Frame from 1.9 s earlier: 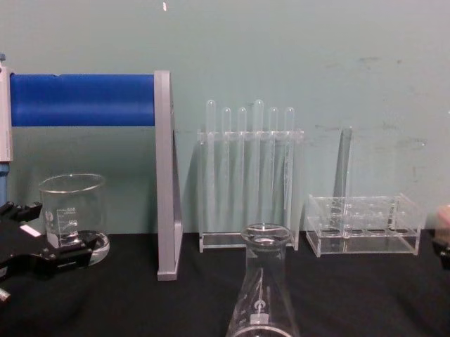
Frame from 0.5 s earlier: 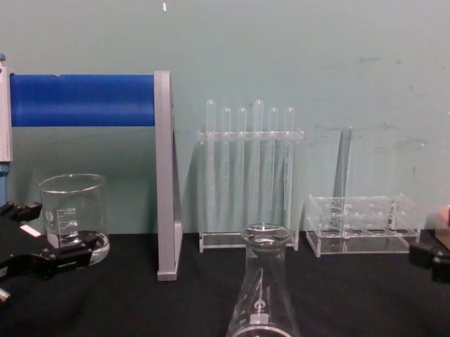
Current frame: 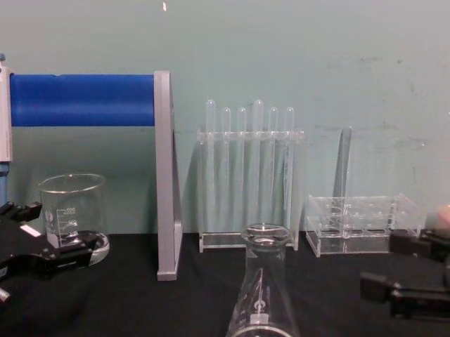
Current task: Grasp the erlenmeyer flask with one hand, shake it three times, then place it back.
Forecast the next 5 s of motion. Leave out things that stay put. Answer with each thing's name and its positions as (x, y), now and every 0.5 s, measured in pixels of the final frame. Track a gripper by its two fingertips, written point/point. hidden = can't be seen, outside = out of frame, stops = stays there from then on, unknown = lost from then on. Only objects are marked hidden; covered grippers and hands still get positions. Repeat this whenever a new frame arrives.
glass erlenmeyer flask: (263, 303) (263, 303) (263, 303) (263, 303) (263, 303) (263, 303) (263, 303) (263, 303) (265, 301) (267, 296) (294, 230)
robot's right gripper: (370, 288)/(399, 246) (313, 297)/(339, 257) (274, 293)/(302, 255) (254, 284)/(283, 248) (241, 284)/(271, 249) (238, 279)/(269, 245) (239, 279)/(269, 245) (240, 276)/(266, 247) (247, 269)/(261, 253) (247, 268)/(262, 252) (281, 182)/(301, 175)

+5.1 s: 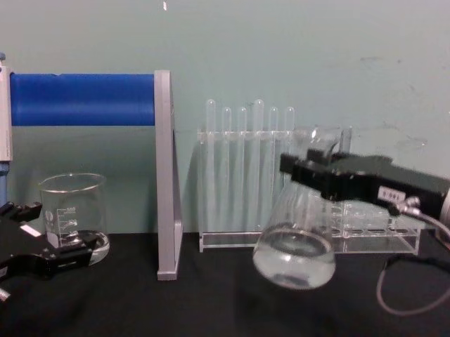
glass erlenmeyer flask: (300, 213) (375, 190) (384, 193) (321, 202) (280, 208) (378, 195) (422, 190) (335, 194) (309, 195) (377, 190) (424, 192)
robot's right gripper: (290, 168)/(312, 162) (365, 144)/(393, 140) (374, 148)/(402, 144) (285, 159)/(310, 151) (261, 158)/(287, 150) (379, 145)/(408, 141) (423, 144)/outside (312, 149)/(339, 143) (276, 149)/(302, 143) (377, 143)/(407, 139) (431, 144)/outside

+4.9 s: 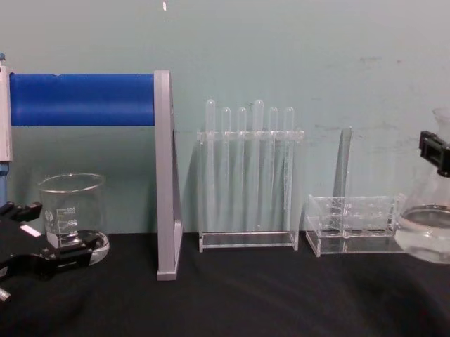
glass erlenmeyer flask: (441, 191) (357, 197) (310, 199) (317, 198) (325, 200) (333, 202) (309, 208) (297, 215) (299, 232) (298, 253) (296, 271)
robot's right gripper: (434, 145)/outside (351, 148)/(379, 143) (280, 155)/(306, 148) (344, 146)/(372, 141) (442, 147)/outside (377, 152)/(406, 147) (280, 164)/(306, 156) (282, 169)/(306, 160) (284, 184)/(307, 175) (279, 214)/(299, 201) (277, 237)/(294, 222)

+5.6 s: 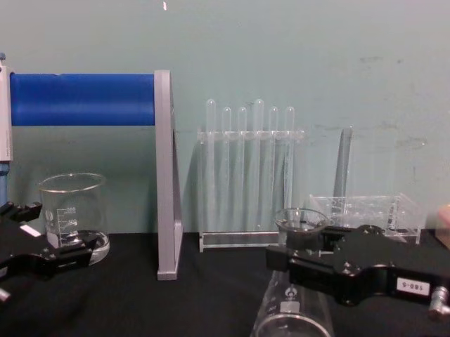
glass erlenmeyer flask: (295, 293) (294, 299) (292, 305) (293, 310) (292, 312) stops
robot's right gripper: (277, 257)/(292, 241) (276, 266)/(291, 249) (274, 272)/(289, 255) (275, 277)/(290, 260) (274, 280)/(288, 263) (273, 281)/(288, 264) (273, 282)/(288, 264) (266, 292)/(296, 256) (265, 293)/(297, 255) (272, 300)/(303, 259) (322, 302)/(352, 258)

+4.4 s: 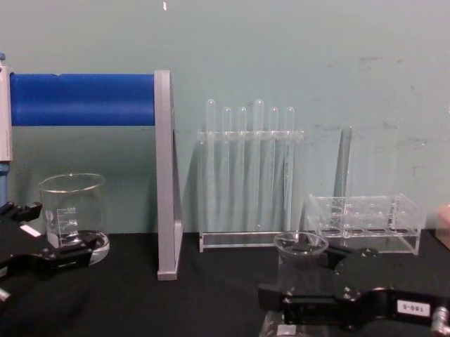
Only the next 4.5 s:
robot's right gripper: (268, 297)/(299, 258) (308, 301)/(338, 258) (369, 282)/(404, 246) (388, 226)/(439, 208) (382, 227)/(435, 217) (384, 251)/(436, 239) stops

